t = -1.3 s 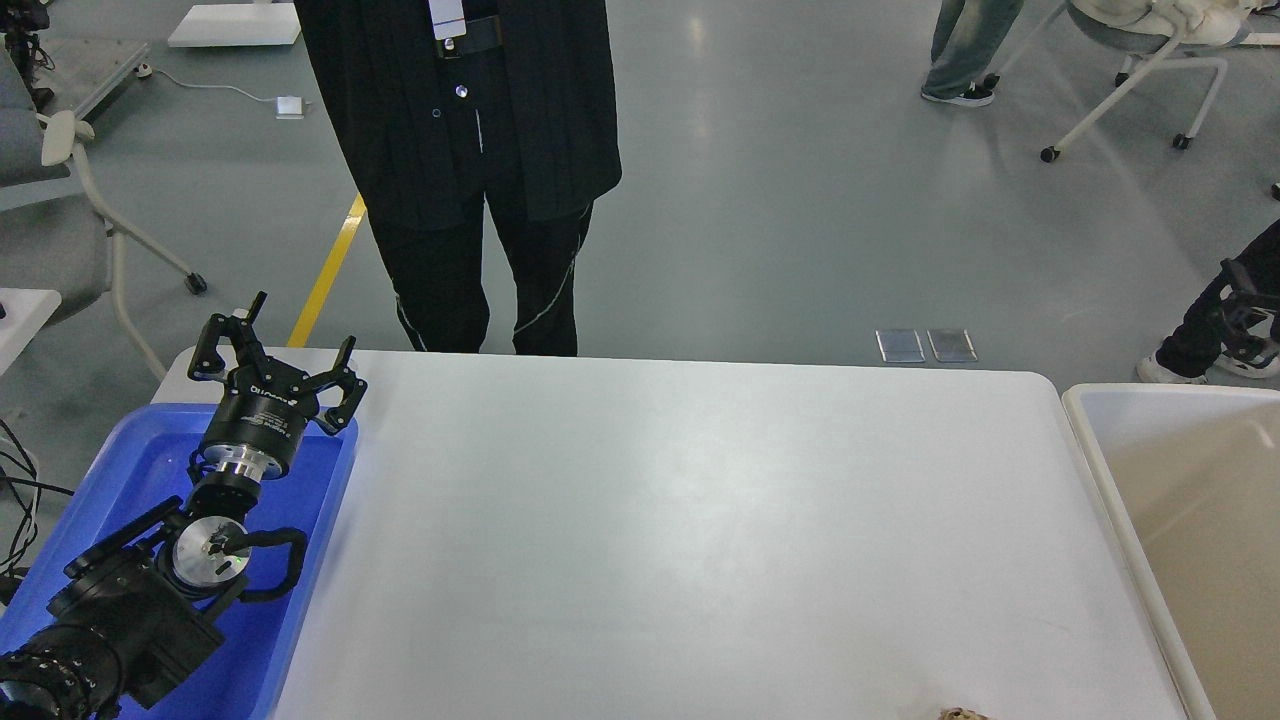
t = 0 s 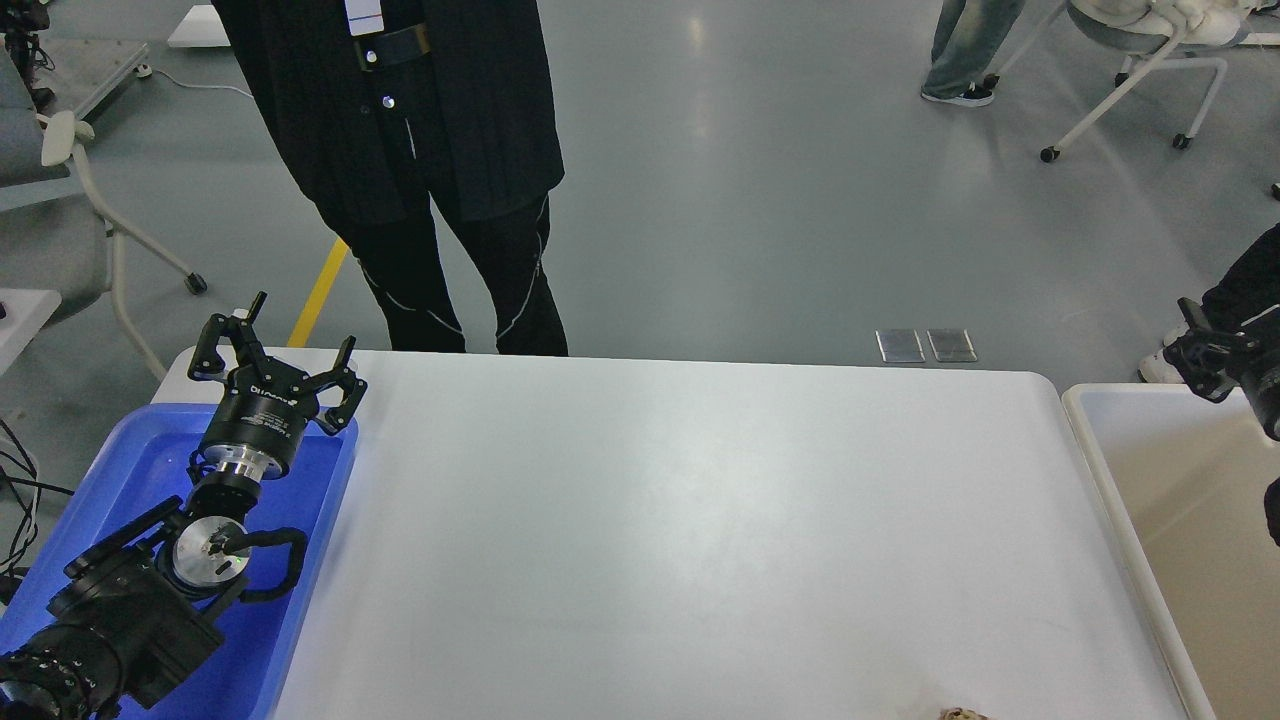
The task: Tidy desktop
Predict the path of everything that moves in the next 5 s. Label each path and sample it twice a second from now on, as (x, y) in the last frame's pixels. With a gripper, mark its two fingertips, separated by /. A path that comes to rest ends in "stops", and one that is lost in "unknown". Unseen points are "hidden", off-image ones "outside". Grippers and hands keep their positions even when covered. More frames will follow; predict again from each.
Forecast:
robot's right gripper: outside/(1242, 222) outside/(1226, 229) outside/(1233, 202) (1129, 114)/(1142, 186) (979, 339)/(1044, 335) (1010, 567)/(1069, 526) (987, 647)/(1038, 599) (937, 659)/(985, 612) (922, 660)/(971, 617) (916, 669)/(964, 628) (924, 655)/(924, 655)

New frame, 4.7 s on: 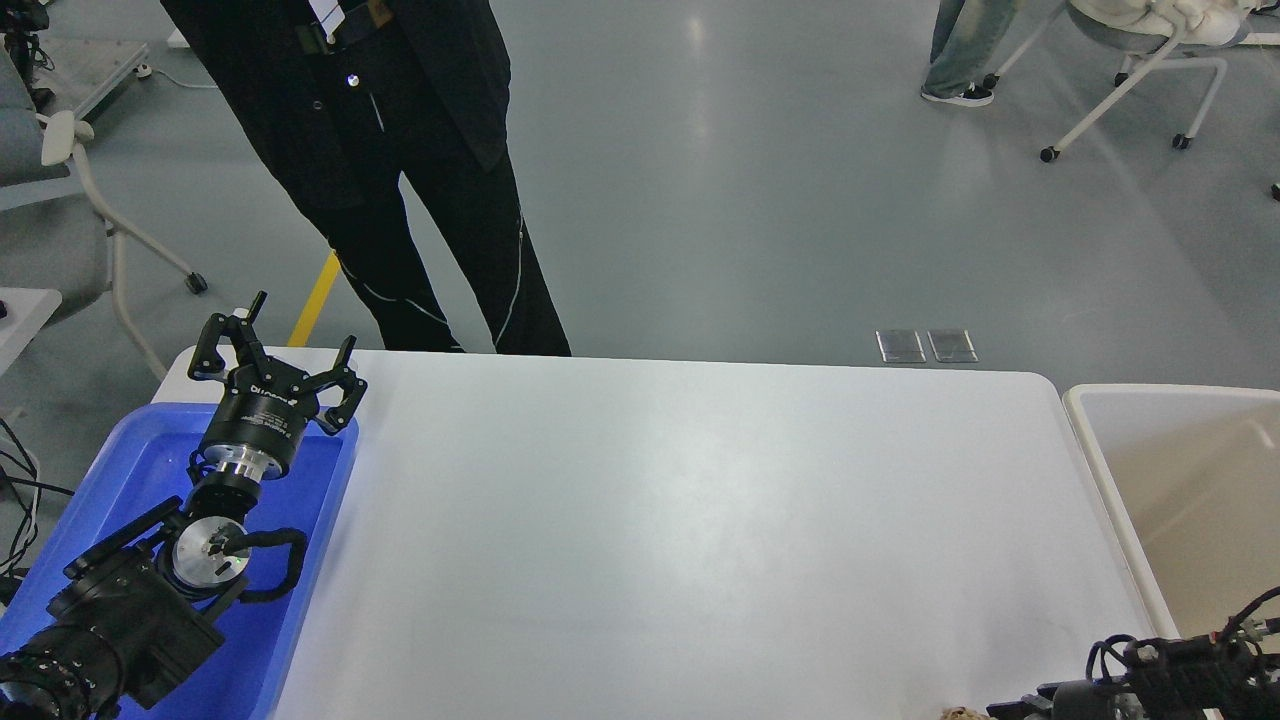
crumpled brown paper ball: (964, 718) (936, 718) (940, 555) (995, 341) (1185, 330) hidden hidden hidden hidden hidden hidden
robot's right gripper: (915, 667)/(955, 629) (920, 643)/(920, 643) (921, 464)/(921, 464) (1004, 225)/(1004, 225) (1233, 237)/(1233, 237) outside outside outside outside outside outside

